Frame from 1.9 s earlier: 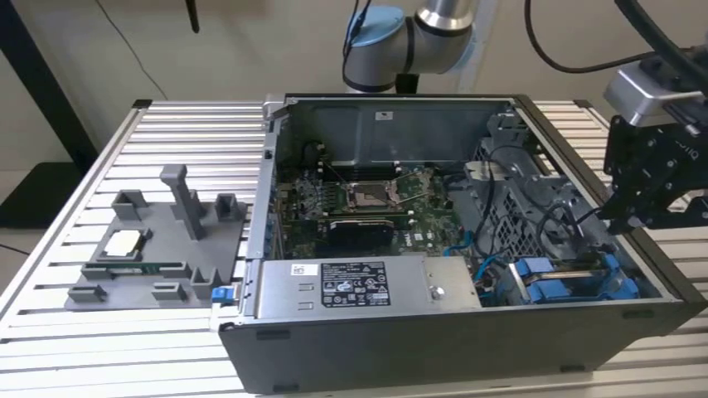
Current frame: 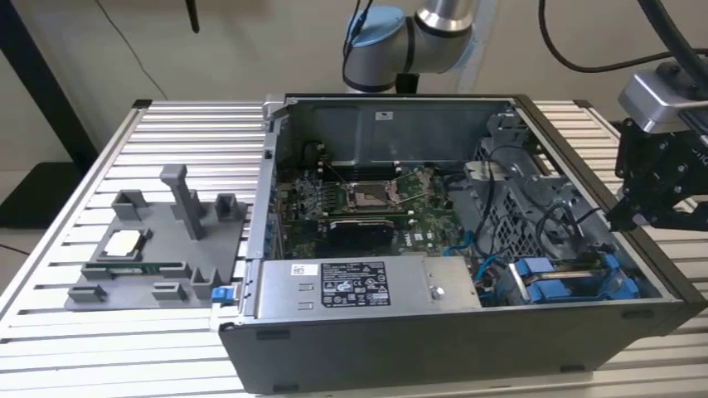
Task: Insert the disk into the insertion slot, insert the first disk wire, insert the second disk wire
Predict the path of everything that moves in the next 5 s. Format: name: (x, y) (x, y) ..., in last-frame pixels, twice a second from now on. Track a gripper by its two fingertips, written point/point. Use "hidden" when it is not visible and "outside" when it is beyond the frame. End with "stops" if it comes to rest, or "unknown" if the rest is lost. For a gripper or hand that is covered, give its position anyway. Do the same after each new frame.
black disk wire: (584, 217) (579, 215) (574, 213) (566, 212) (556, 213) (547, 216) (545, 216) (543, 219) (542, 223) (542, 227) (542, 229)
gripper: (617, 220)/(622, 227) (613, 221)/(616, 225) (607, 217)/(609, 221) (596, 215)/(599, 219) (585, 213)/(587, 218) (571, 214)/(574, 218) (570, 214)/(572, 218) (568, 217)/(570, 221) (567, 225)/(569, 230) (571, 237)/(573, 242) (569, 243)/(571, 248)

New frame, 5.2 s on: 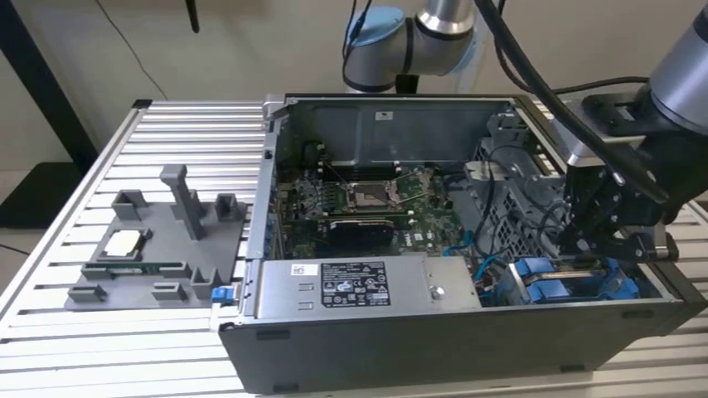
gripper: (568, 245)/(570, 250) (569, 249)/(572, 254) (573, 250)/(576, 255) (573, 251)/(576, 255) (573, 251)/(576, 256) (573, 252)/(576, 257) (572, 254)/(575, 259) (570, 255)/(574, 262) (574, 245)/(581, 256) (584, 232)/(590, 244) (587, 227)/(594, 239)

